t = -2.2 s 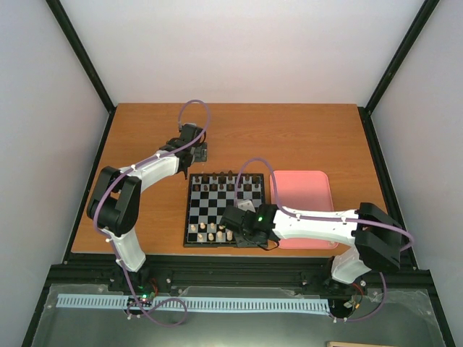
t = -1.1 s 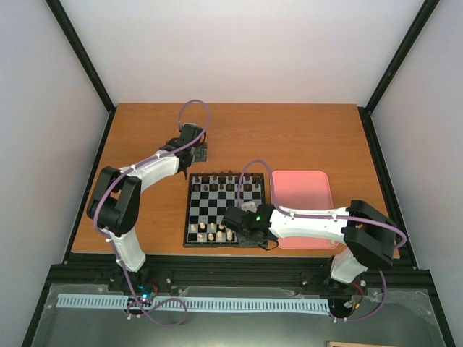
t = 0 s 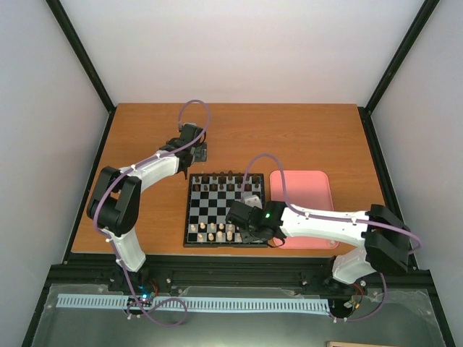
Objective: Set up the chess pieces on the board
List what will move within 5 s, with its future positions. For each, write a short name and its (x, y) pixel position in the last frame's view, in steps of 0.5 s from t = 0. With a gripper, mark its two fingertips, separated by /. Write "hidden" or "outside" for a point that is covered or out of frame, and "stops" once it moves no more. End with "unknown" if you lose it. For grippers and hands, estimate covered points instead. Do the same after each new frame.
robot's right gripper: (248, 230)/(257, 227) (300, 222)/(312, 225) (330, 222)/(340, 229) (327, 233)/(329, 235) (329, 227)/(335, 231) (330, 226)/(333, 228) (327, 217)/(329, 218) (263, 189)/(265, 189) (197, 215)/(199, 214) (191, 233)/(192, 231) (190, 234)/(191, 233)

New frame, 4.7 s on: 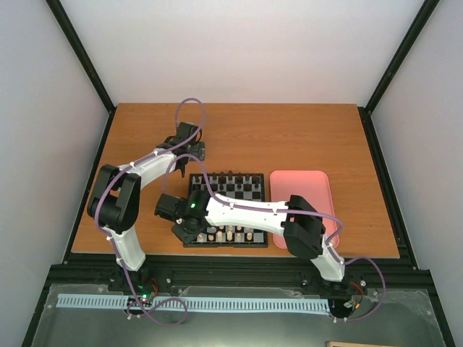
robot's right gripper: (189, 232)/(190, 231) (190, 235)/(191, 234) (191, 238)/(192, 236) (191, 238)/(194, 235) (189, 240)/(195, 233) (217, 212)/(228, 205) (311, 207)/(322, 211) (323, 228)/(332, 233) (321, 236)/(329, 241) (329, 236)/(337, 241) (332, 241)/(333, 242)

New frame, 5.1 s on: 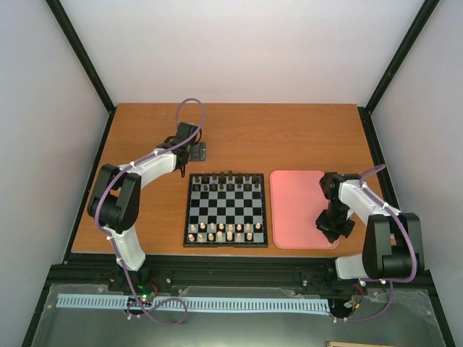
robot's right gripper: (332, 241)/(332, 242) (328, 232)/(337, 237) (330, 236)/(338, 239) (333, 233)/(333, 233) (327, 229)/(338, 234) (327, 233)/(339, 237) (330, 232)/(334, 234) (327, 234)/(339, 238) (329, 235)/(329, 235) (327, 229)/(338, 234) (326, 237)/(333, 240)

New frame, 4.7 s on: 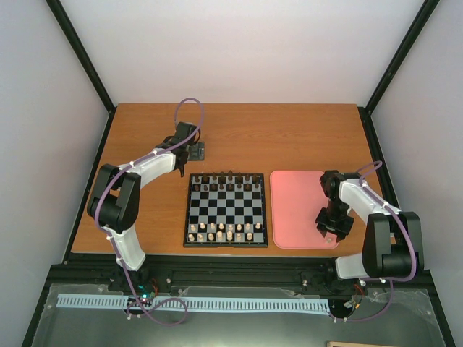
robot's left gripper: (173, 148)/(198, 149) (173, 149)/(198, 149) (173, 149)/(198, 149) (173, 149)/(198, 149) (173, 149)/(198, 149) (175, 149)/(200, 150) (174, 147)/(199, 148) (173, 147)/(198, 148) (171, 141)/(197, 142) (241, 164)/(255, 182) (291, 223)/(290, 245)
robot's right gripper: (326, 236)/(338, 241) (325, 237)/(332, 240) (324, 238)/(332, 242) (328, 241)/(328, 241) (316, 221)/(321, 224) (315, 224)/(328, 229) (325, 235)/(338, 242) (326, 234)/(329, 235) (320, 202)/(330, 207) (310, 167)/(336, 179) (319, 152)/(345, 166)

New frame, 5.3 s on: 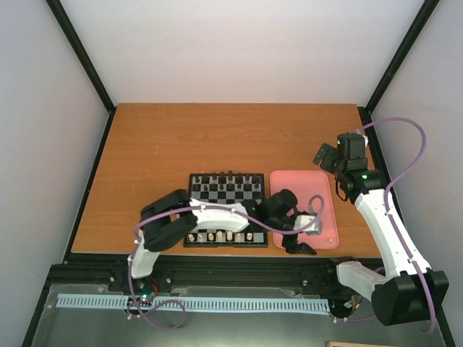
robot's left gripper: (318, 233)/(315, 255) (331, 245)/(328, 263) (328, 233)/(326, 248) (334, 233)/(333, 246) (335, 238)/(335, 247) (335, 240)/(335, 244) (335, 238)/(335, 240) (322, 229)/(322, 231) (310, 219)/(310, 221) (276, 215)/(277, 217) (264, 218)/(265, 220)
robot's right gripper: (322, 151)/(349, 164) (337, 147)/(366, 161) (333, 149)/(362, 162) (334, 149)/(363, 162) (334, 150)/(363, 163) (334, 151)/(363, 164) (335, 150)/(364, 163) (336, 150)/(366, 163) (336, 149)/(365, 163) (331, 151)/(360, 164) (330, 151)/(358, 164)

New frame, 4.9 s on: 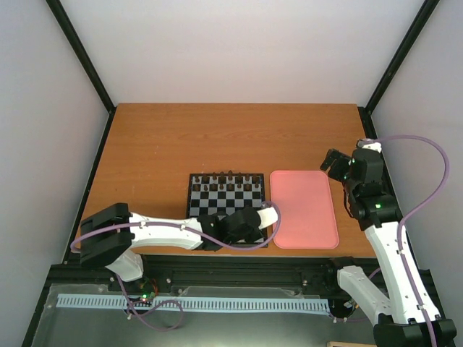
robot's left gripper: (265, 216)/(266, 218) (266, 226)/(267, 228) (265, 233)/(266, 234) (264, 234)/(265, 235) (264, 233)/(265, 234) (265, 232)/(266, 233) (263, 232)/(264, 234) (260, 231)/(263, 235) (260, 231)/(263, 236) (258, 225)/(268, 238) (247, 195)/(270, 218)

